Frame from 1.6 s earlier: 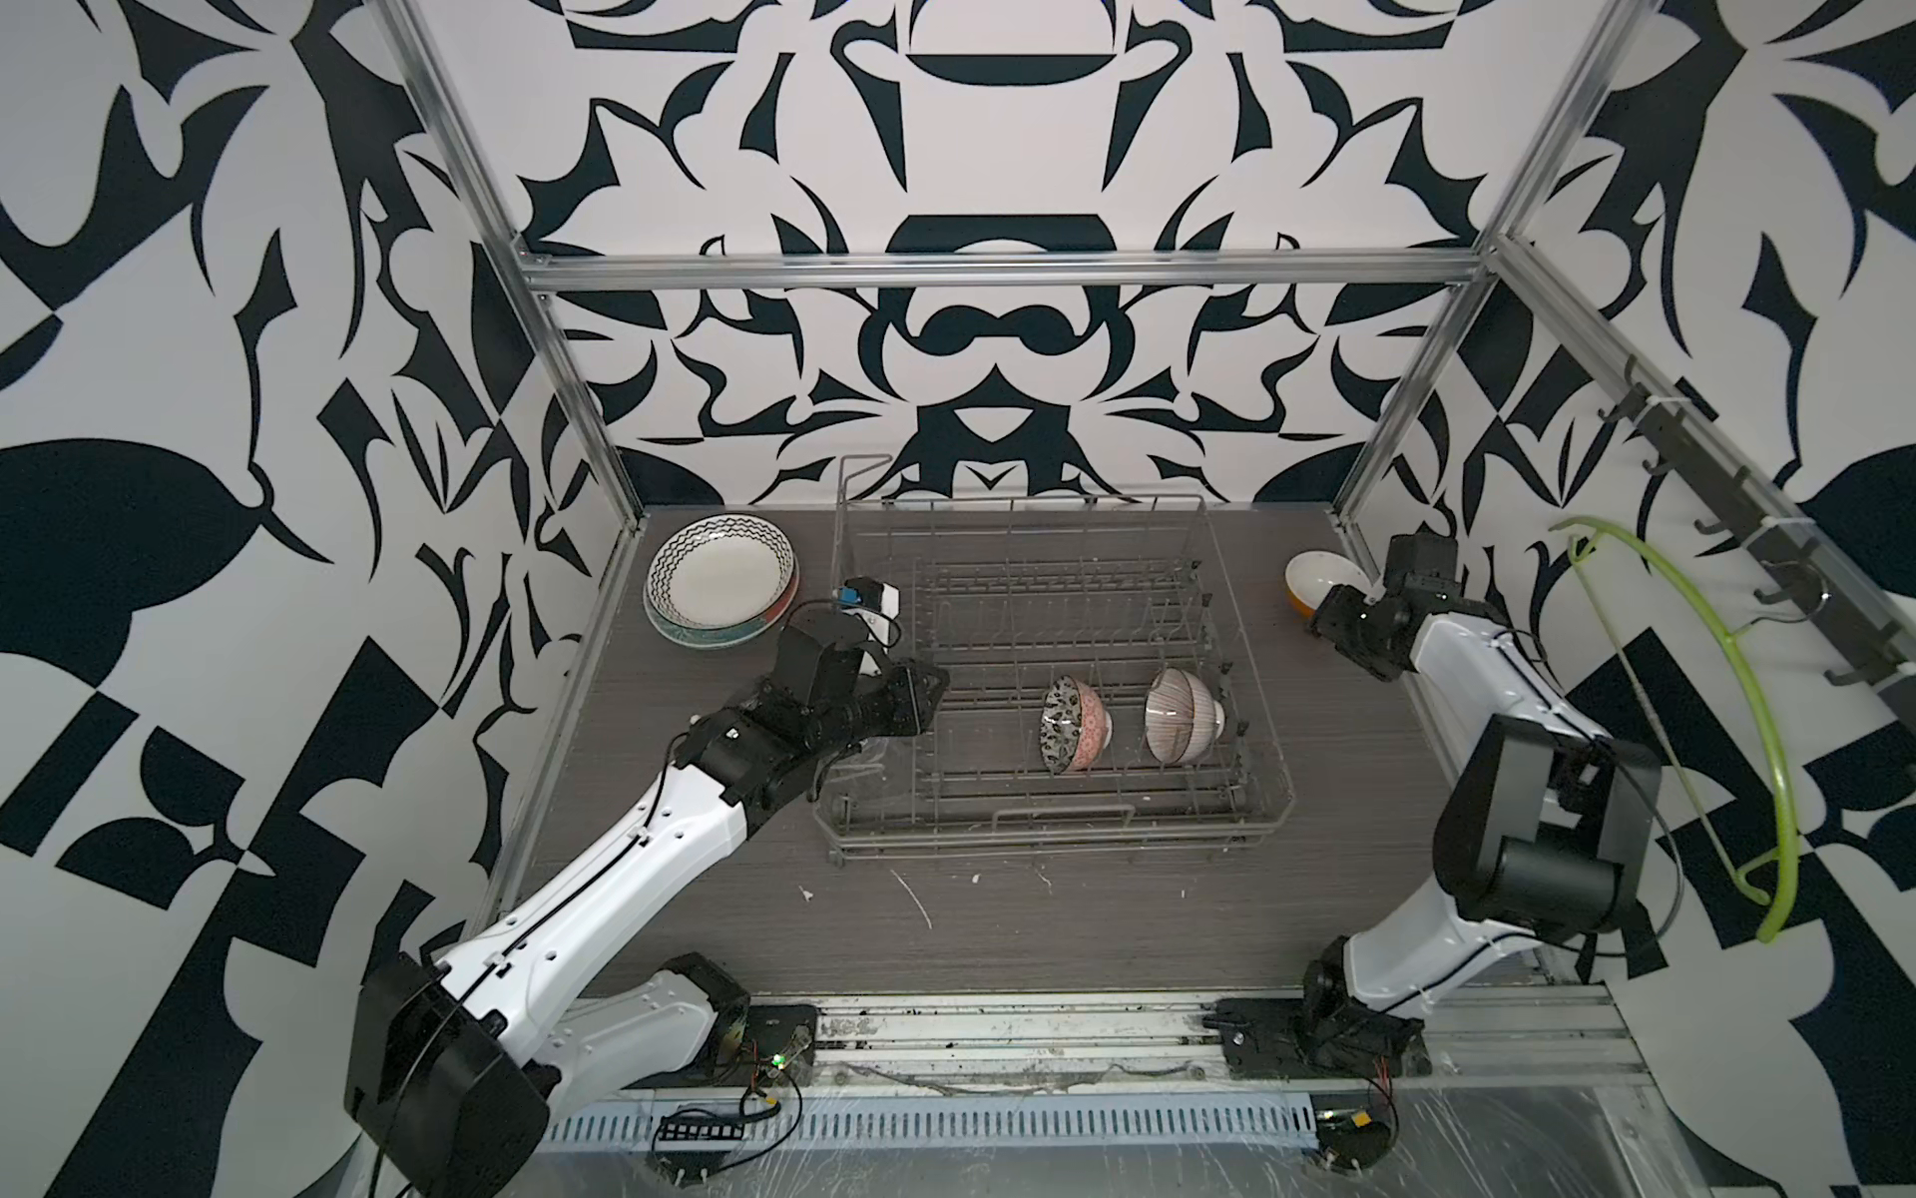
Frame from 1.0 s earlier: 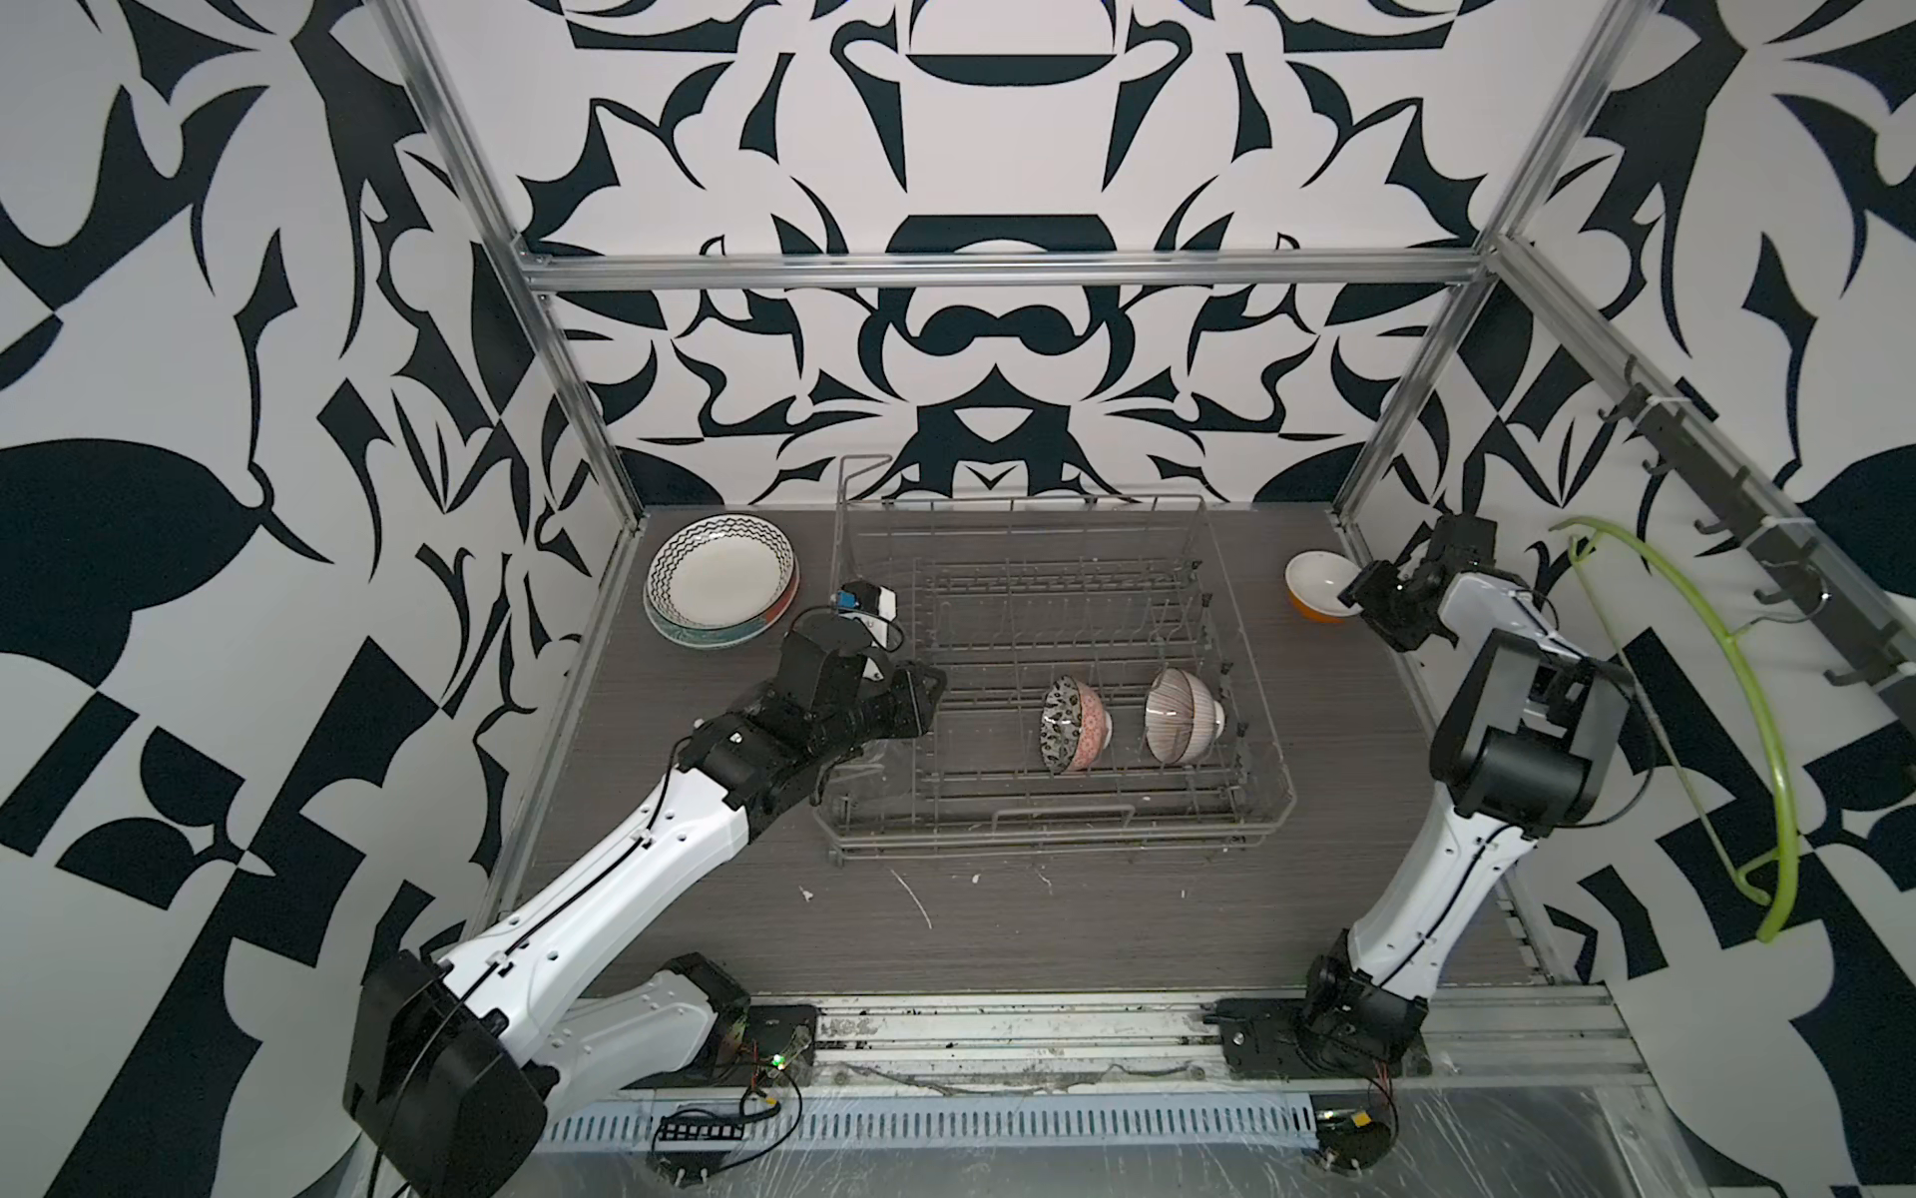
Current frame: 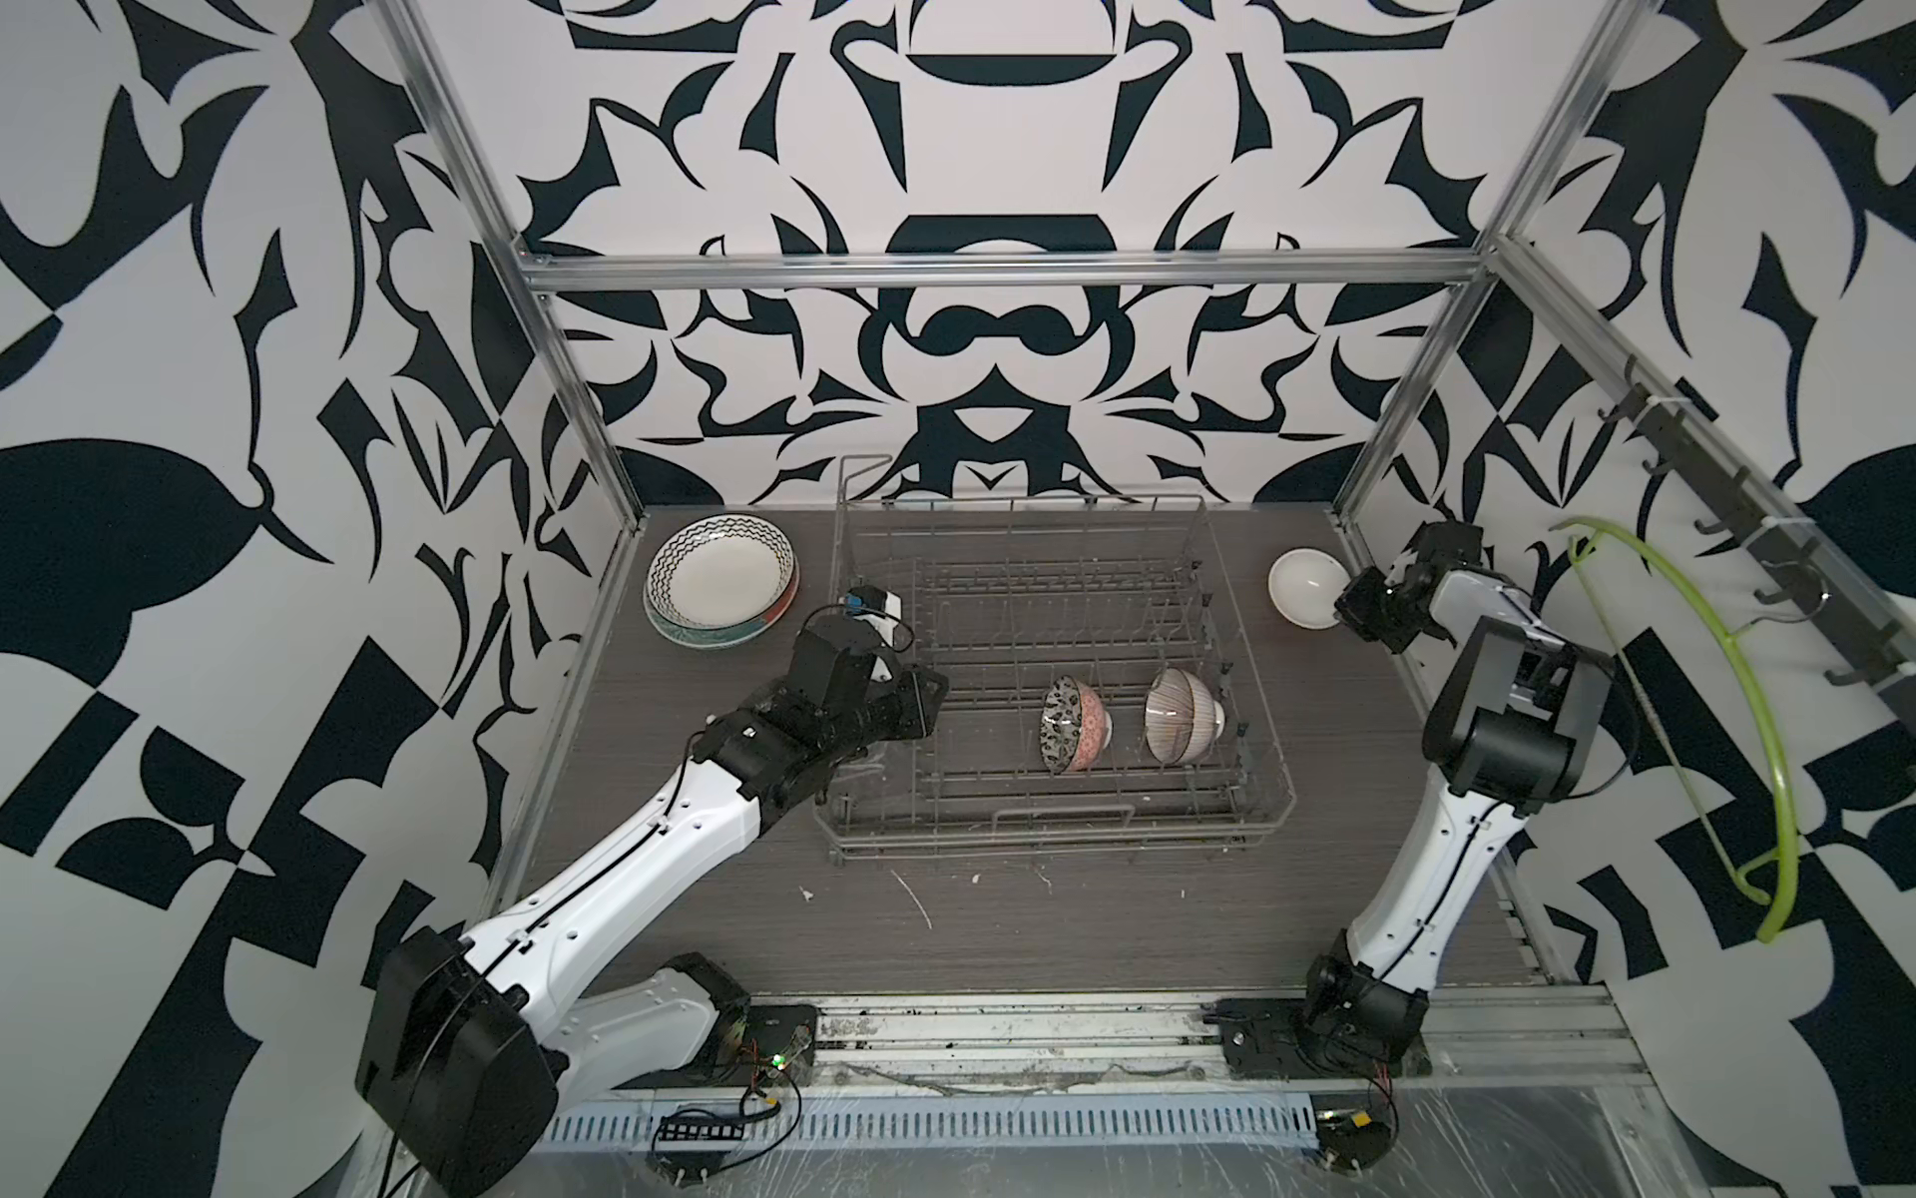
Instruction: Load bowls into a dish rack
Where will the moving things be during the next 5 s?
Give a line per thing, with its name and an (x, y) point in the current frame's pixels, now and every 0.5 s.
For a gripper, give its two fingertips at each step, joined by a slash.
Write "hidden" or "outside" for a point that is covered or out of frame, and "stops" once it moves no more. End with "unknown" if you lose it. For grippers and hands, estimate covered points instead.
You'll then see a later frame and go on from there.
orange bowl with white interior: (1308, 587) (1228, 585) (1149, 582) (1078, 612) (1051, 637) (1038, 635) (1017, 625) (996, 615) (1011, 607) (1041, 601) (1036, 600)
robot's left gripper: (924, 685)/(947, 683) (925, 684)/(947, 683) (972, 692)/(994, 693) (1000, 669)/(1023, 670) (999, 638)/(1026, 640) (986, 637)/(1017, 638) (1009, 638)/(1015, 638) (985, 643)/(991, 644) (1004, 625)/(1007, 624) (1026, 617)/(1028, 615) (1021, 612)/(1024, 611)
robot's right gripper: (1338, 610)/(1340, 612) (1355, 599)/(1357, 601) (1196, 553)/(1198, 554) (1109, 608)/(1111, 607) (1091, 629)/(1094, 628) (1090, 629)/(1093, 629) (1089, 628)/(1092, 628) (1069, 630)/(1126, 615) (1032, 641)/(1085, 616) (1015, 623)/(1066, 599) (1003, 603)/(1040, 588)

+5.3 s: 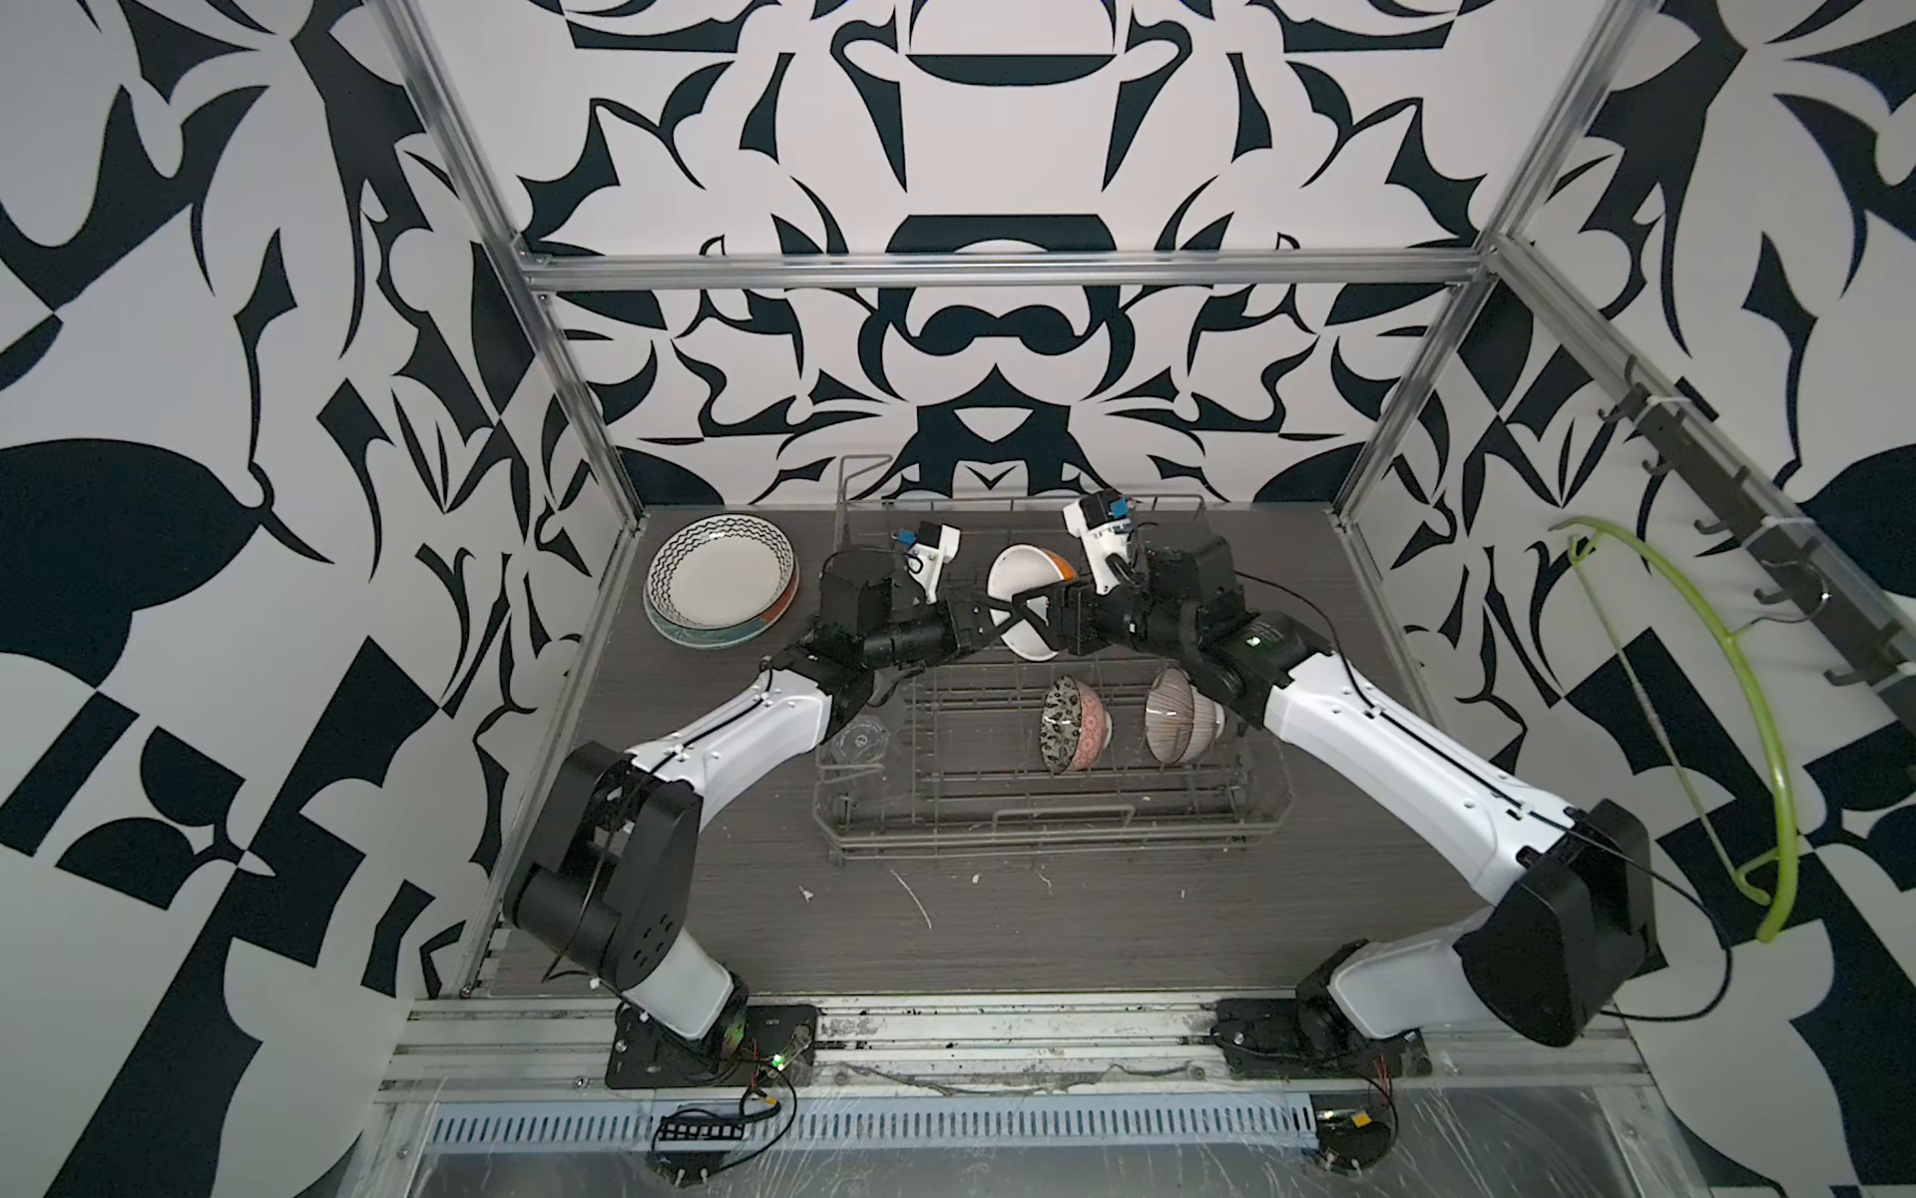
orange bowl with white interior: (1033, 602) (1033, 608) (1040, 612) (1045, 617) (1048, 629) (1048, 629) (1033, 649) (1036, 657) (1052, 660) (1065, 679) (1068, 698)
black-and-white patterned bowl: (1066, 725) (1066, 725) (1066, 725) (1066, 725) (1066, 725) (1066, 725) (1068, 727) (1087, 721) (1111, 713) stops
pink bowl: (1087, 725) (1087, 725) (1087, 725) (1087, 725) (1087, 725) (1087, 725) (1090, 727) (1111, 719) (1135, 710) stops
mauve striped bowl: (1186, 716) (1186, 716) (1186, 716) (1186, 716) (1186, 716) (1186, 716) (1186, 714) (1198, 697) (1214, 678) stops
robot's left gripper: (1021, 615)/(1024, 614) (1019, 623)/(1023, 621) (1006, 628)/(1014, 625) (928, 632)/(944, 628) (830, 607)/(857, 602) (837, 624)/(841, 624) (837, 630)/(841, 628) (858, 641)/(863, 638) (888, 663)/(894, 659) stops
robot's right gripper: (1007, 597)/(1039, 587) (1008, 603)/(1040, 591) (1022, 601)/(1054, 589) (1025, 609)/(1057, 598) (1026, 621)/(1057, 610) (1025, 622)/(1056, 611) (1017, 640)/(1049, 629) (1010, 650)/(1047, 636) (1032, 658)/(1073, 643) (1043, 669)/(1086, 654) (1037, 691)/(1079, 675)

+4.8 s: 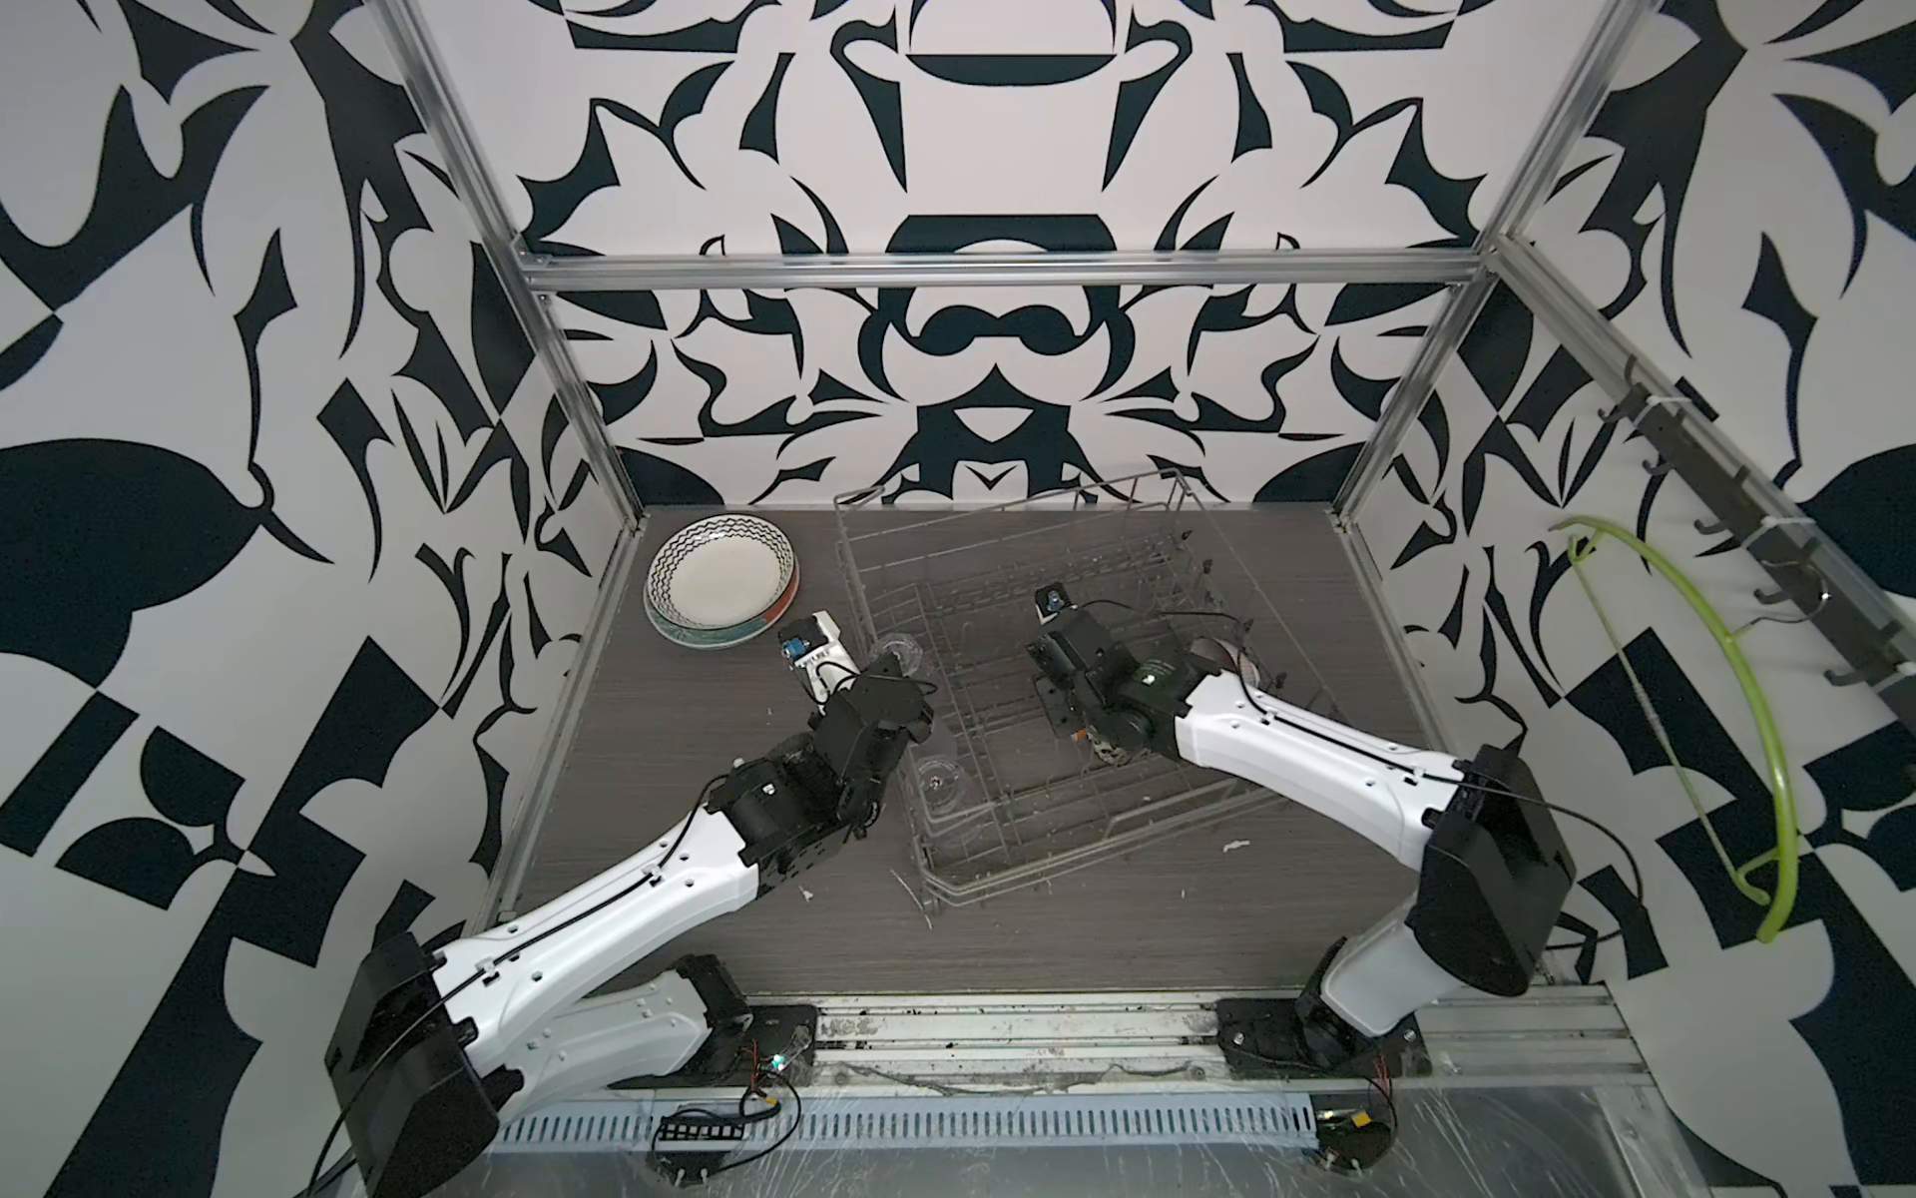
orange bowl with white interior: (1072, 692) (1062, 707) (1056, 718) (1054, 722) (1052, 722) (1044, 722) (1026, 722) stops
black-and-white patterned bowl: (1114, 713) (1114, 713) (1114, 713) (1114, 713) (1114, 713) (1107, 721) (1089, 735) stops
pink bowl: (1138, 710) (1138, 710) (1138, 710) (1138, 710) (1138, 710) (1129, 718) (1112, 734) stops
robot's left gripper: (889, 663)/(895, 660) (890, 663)/(895, 660) (890, 663)/(895, 660) (889, 663)/(895, 660) (889, 663)/(895, 660) (881, 654)/(887, 652) (847, 631)/(854, 630) (838, 631)/(862, 631) (766, 612)/(808, 603) (686, 655)/(702, 630) (681, 628)/(693, 604)
robot's right gripper: (1042, 683)/(1083, 667) (1030, 705)/(1070, 687) (1026, 712)/(1064, 694) (1018, 718)/(1063, 696) (1025, 703)/(1077, 681) (1062, 685)/(1119, 666) (1077, 679)/(1137, 662) (1080, 679)/(1143, 661) (1085, 694)/(1148, 676) (1098, 715)/(1161, 696) (1101, 714)/(1164, 696)

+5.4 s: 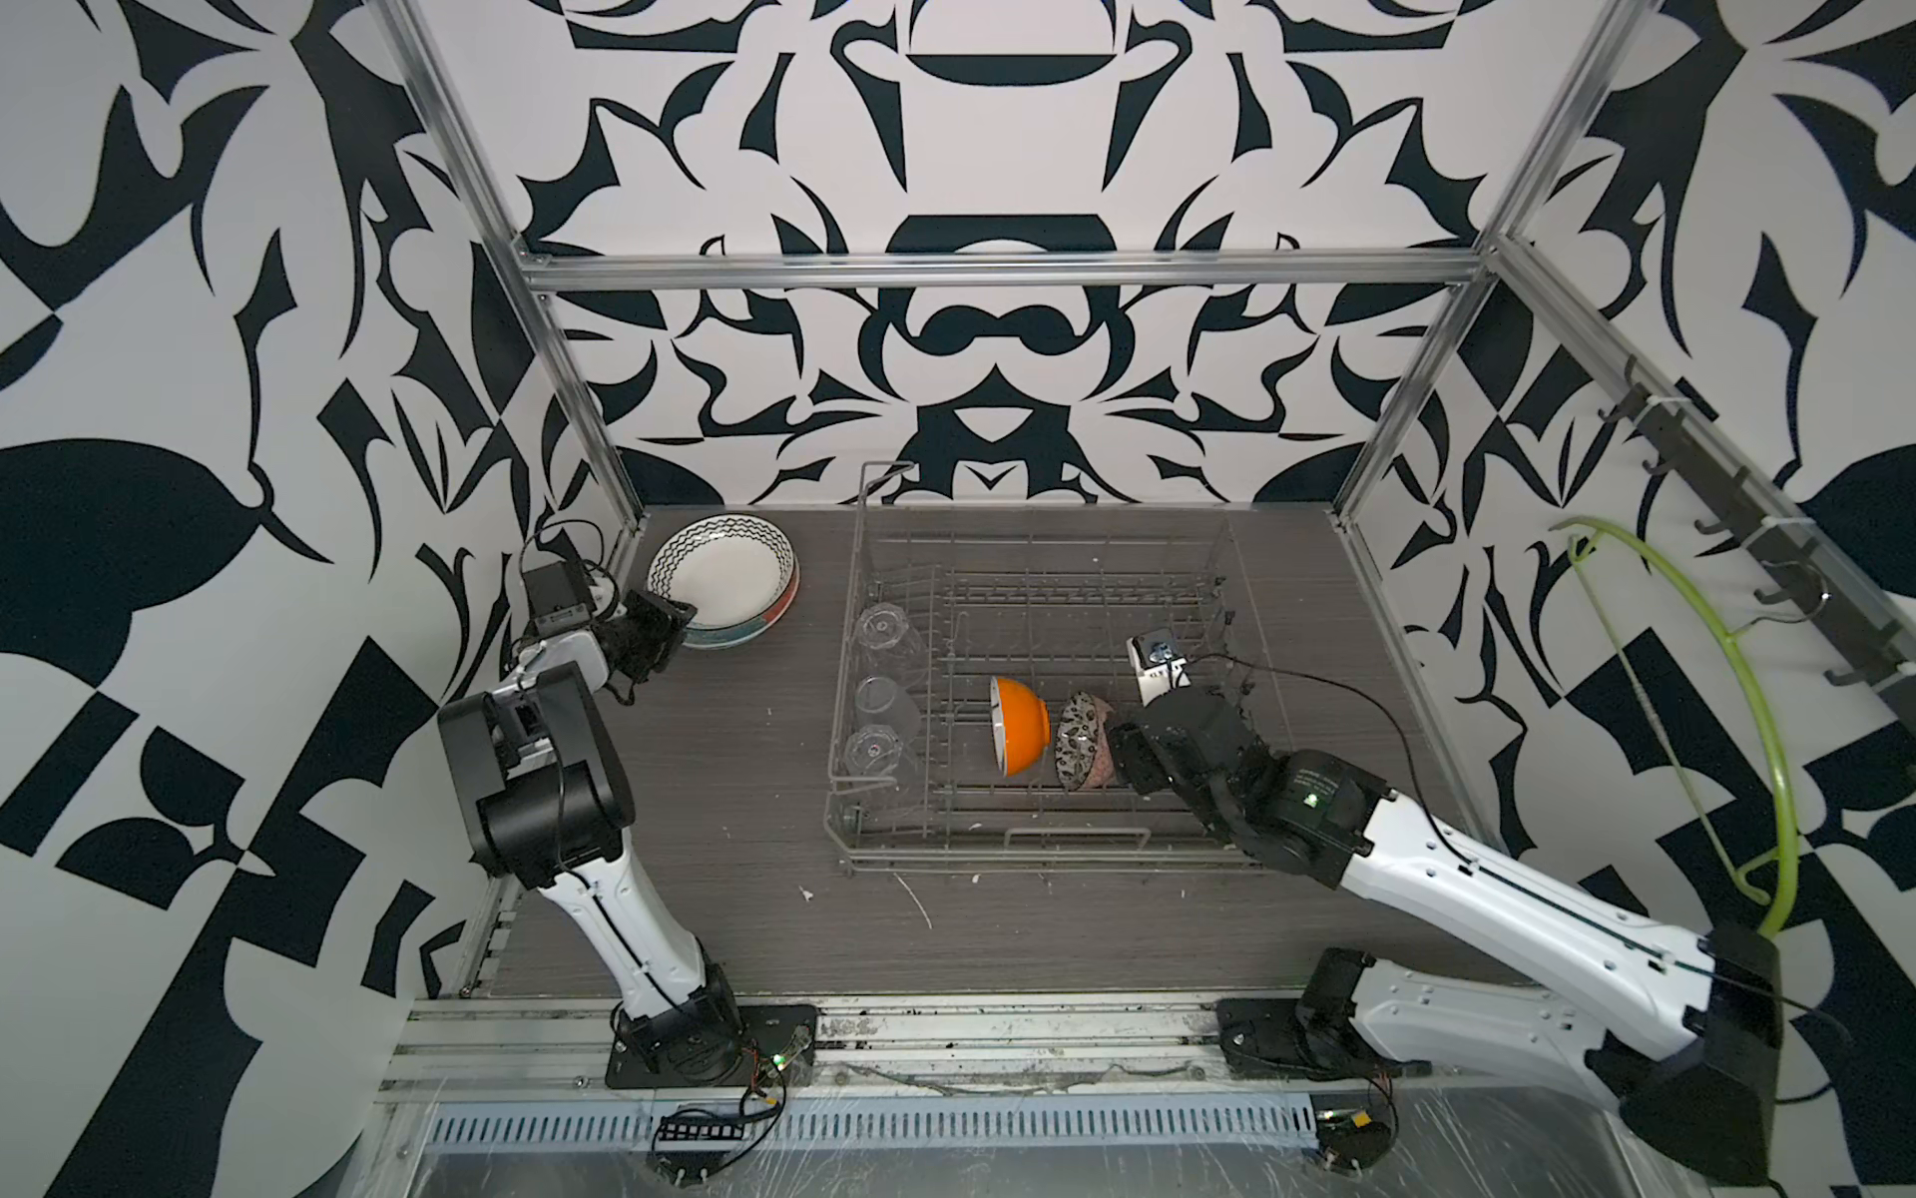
white plate with black patterned rim: (722, 575) (722, 575) (722, 575) (724, 572) (741, 559) (751, 557) (757, 552) (742, 510) (790, 492) (953, 541) (996, 585)
robot's left gripper: (682, 631)/(692, 608) (677, 629)/(688, 607) (682, 634)/(692, 612) (687, 621)/(697, 602) (711, 598)/(713, 595) (714, 600)/(716, 597) (712, 592)/(714, 589) (693, 565)/(695, 562) (723, 526)/(725, 523) (876, 586)/(879, 584) (927, 611)/(931, 609)
robot's right gripper: (1098, 716)/(1162, 697) (1098, 715)/(1161, 696) (1098, 715)/(1162, 696) (1093, 719)/(1155, 699) (1091, 721)/(1153, 701) (1093, 719)/(1156, 699) (1095, 717)/(1158, 698) (1095, 717)/(1158, 698) (1084, 716)/(1150, 694) (1077, 578)/(1149, 562) (1069, 562)/(1133, 544)

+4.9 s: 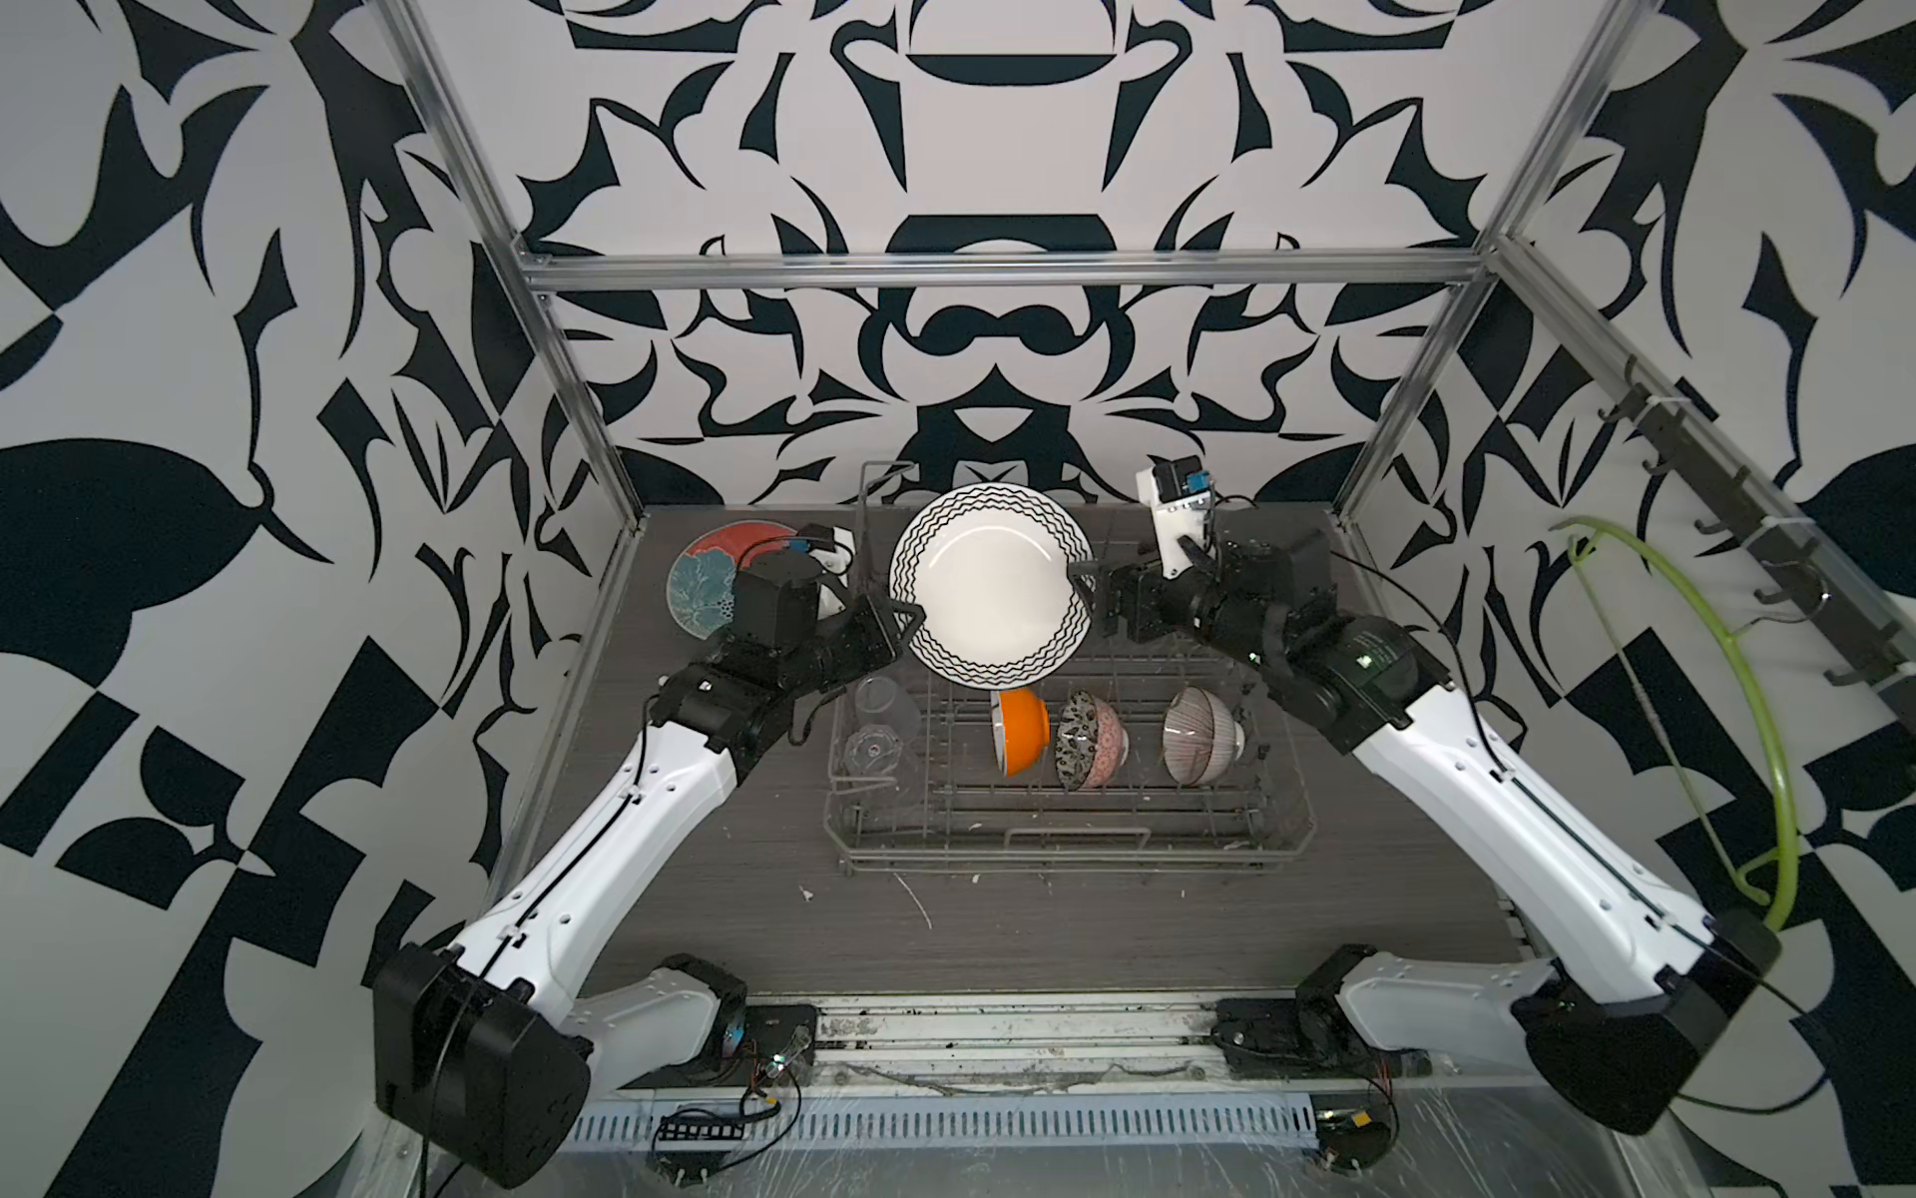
orange bowl with white interior: (1018, 725) (1018, 725) (1018, 725) (1018, 725) (1018, 725) (1018, 725) (1018, 727) (1018, 739) (1034, 760) (1087, 755) (1087, 755)
white plate with black patterned rim: (991, 587) (1018, 575) (1012, 569) (1018, 569) (1021, 608) (1057, 617) (1091, 604) (1131, 580) (1170, 551) (1193, 540) (1200, 546)
wire dish rack: (1063, 689) (1063, 689) (1063, 689) (1063, 689) (1063, 689) (1063, 689) (1063, 690) (1063, 698) (1075, 712) (1123, 707) (1123, 707)
black-and-white patterned bowl: (1081, 740) (1081, 740) (1081, 740) (1081, 740) (1081, 740) (1081, 740) (1081, 741) (1081, 749) (1097, 759) (1150, 752) (1150, 752)
pink bowl: (1105, 740) (1105, 740) (1105, 740) (1105, 740) (1105, 740) (1105, 740) (1105, 741) (1105, 749) (1121, 758) (1174, 749) (1174, 749)
mauve striped bowl: (1203, 734) (1203, 734) (1203, 734) (1203, 734) (1203, 734) (1203, 734) (1203, 734) (1201, 734) (1213, 731) (1260, 722) (1260, 722)
robot's left gripper: (918, 615)/(922, 613) (945, 607)/(948, 605) (941, 604)/(945, 602) (940, 602)/(945, 600) (911, 586)/(937, 577) (827, 595)/(860, 587) (846, 613)/(852, 613) (839, 640)/(844, 639) (859, 674)/(864, 672) (919, 665)/(924, 662) (894, 667)/(918, 655)
robot's right gripper: (1066, 563)/(1133, 543) (1079, 560)/(1120, 548) (1060, 577)/(1072, 574) (1070, 573)/(1073, 572) (1077, 597)/(1081, 597) (1112, 604)/(1117, 603) (1146, 594)/(1151, 592) (1183, 559)/(1190, 557) (1221, 535)/(1227, 534) (1239, 522)/(1245, 521) (1251, 508)/(1257, 506)

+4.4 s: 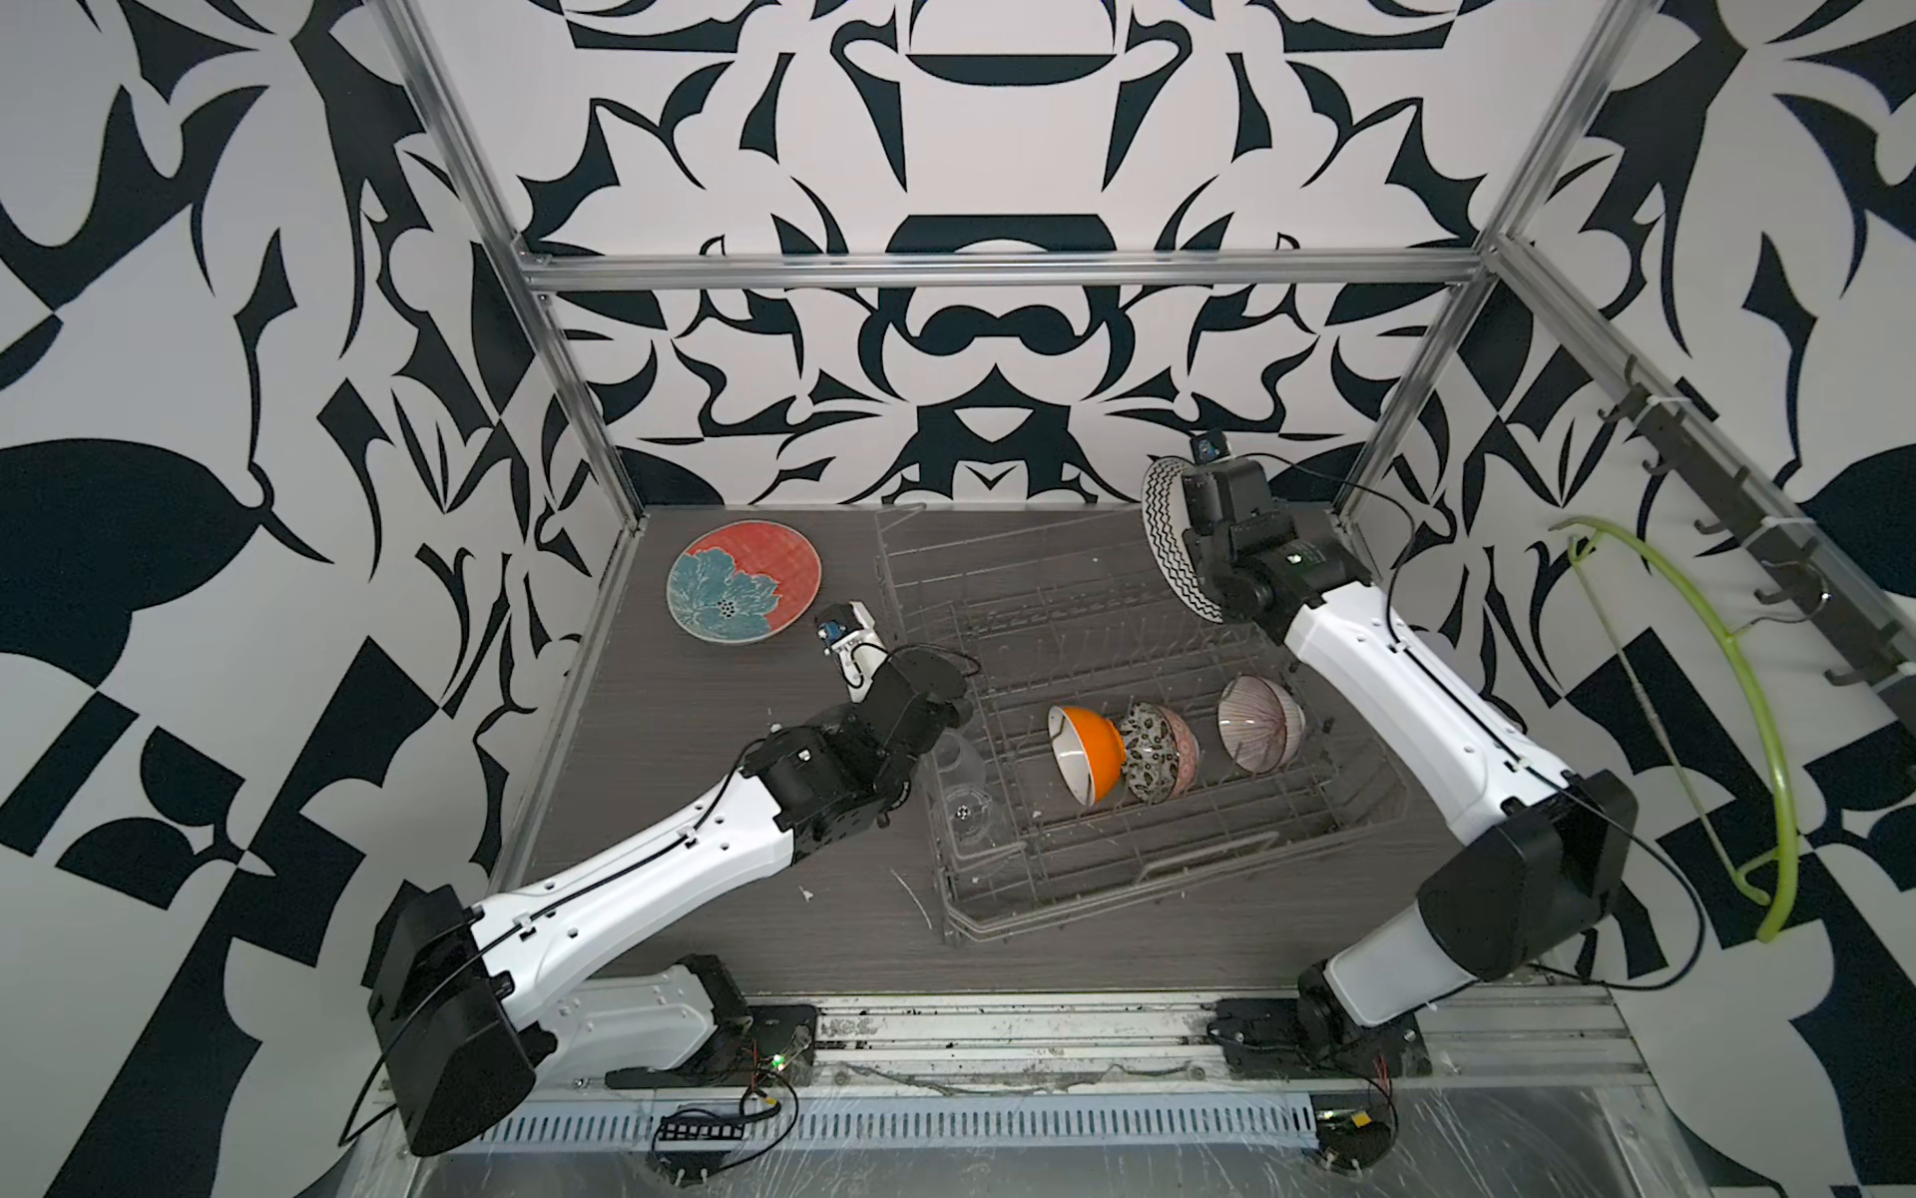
white plate with black patterned rim: (1192, 539) (1198, 545) (1205, 551) (1205, 562) (1194, 581) (1184, 600) (1188, 598) (1203, 581) stops
robot's left gripper: (919, 665)/(924, 662) (896, 667)/(919, 655) (889, 669)/(921, 654) (885, 673)/(920, 657) (886, 674)/(923, 658) (889, 676)/(926, 661) (887, 677)/(926, 661) (879, 678)/(921, 661) (803, 673)/(849, 649) (673, 678)/(704, 643) (704, 657)/(722, 631)
robot's right gripper: (1239, 522)/(1246, 521) (1248, 509)/(1254, 507) (1257, 514)/(1263, 513) (1254, 534)/(1260, 533) (1244, 551)/(1250, 549) (1244, 583)/(1250, 582) (1218, 600)/(1259, 595) (1222, 585)/(1272, 583) (1227, 608)/(1277, 607) (1243, 632)/(1295, 631) (1214, 665)/(1259, 659)

